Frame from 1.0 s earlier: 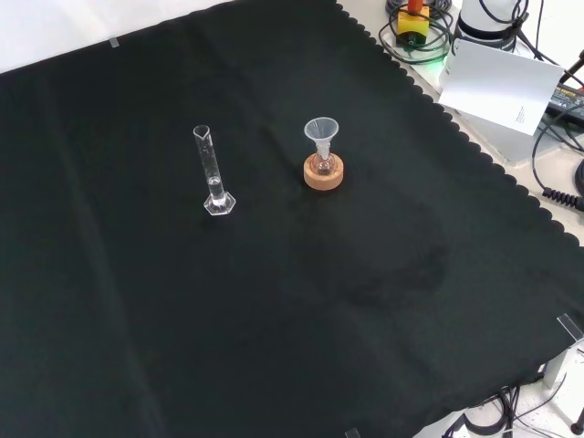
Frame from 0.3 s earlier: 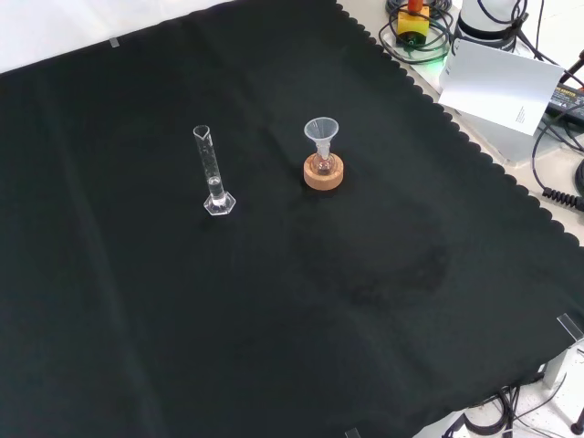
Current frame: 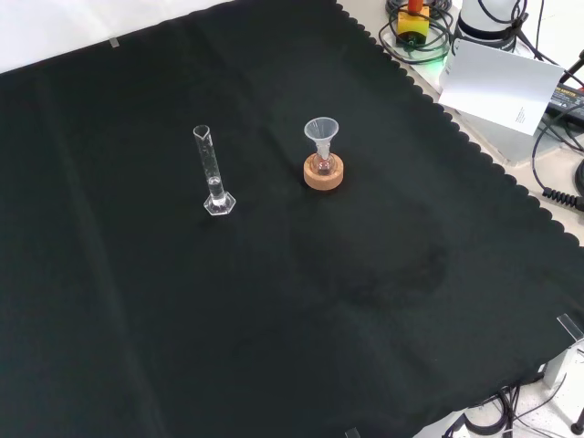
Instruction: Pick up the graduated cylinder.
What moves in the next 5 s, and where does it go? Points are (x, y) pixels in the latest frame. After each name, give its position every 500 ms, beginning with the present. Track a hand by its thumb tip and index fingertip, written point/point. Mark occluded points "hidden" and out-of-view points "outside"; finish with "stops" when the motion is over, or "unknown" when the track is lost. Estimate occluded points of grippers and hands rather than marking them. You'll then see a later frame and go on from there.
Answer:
white and black robot hand: outside outside outside (246, 36)/(188, 23) (240, 68)/(182, 58) (231, 47)/(172, 32) (237, 72)/(177, 60) (244, 97)/(182, 88) (242, 120)/(180, 110) (238, 133)/(178, 124) (234, 144)/(176, 136)

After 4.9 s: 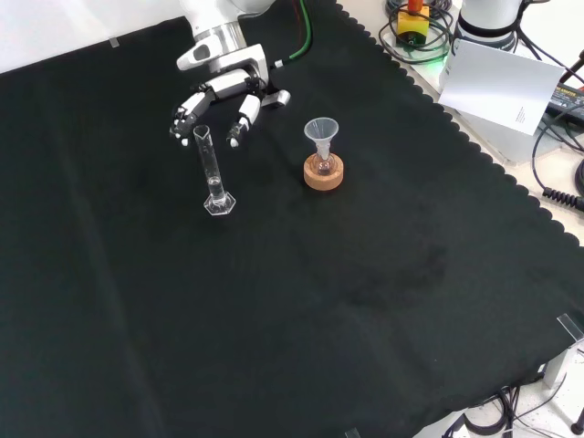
clear glass graduated cylinder: (212, 172) (212, 172) (212, 172) (212, 172) (212, 172) (212, 172) (212, 172) (212, 172) (212, 168) (212, 164) (216, 151)
white and black robot hand: (234, 142)/(176, 133) (234, 151)/(178, 146) (234, 159)/(181, 156) (231, 162)/(178, 159) (228, 162)/(174, 159) (232, 170)/(183, 170) (228, 167)/(182, 167) (228, 170)/(184, 170) (225, 167)/(189, 167) (221, 164)/(193, 165) (223, 152)/(200, 153)

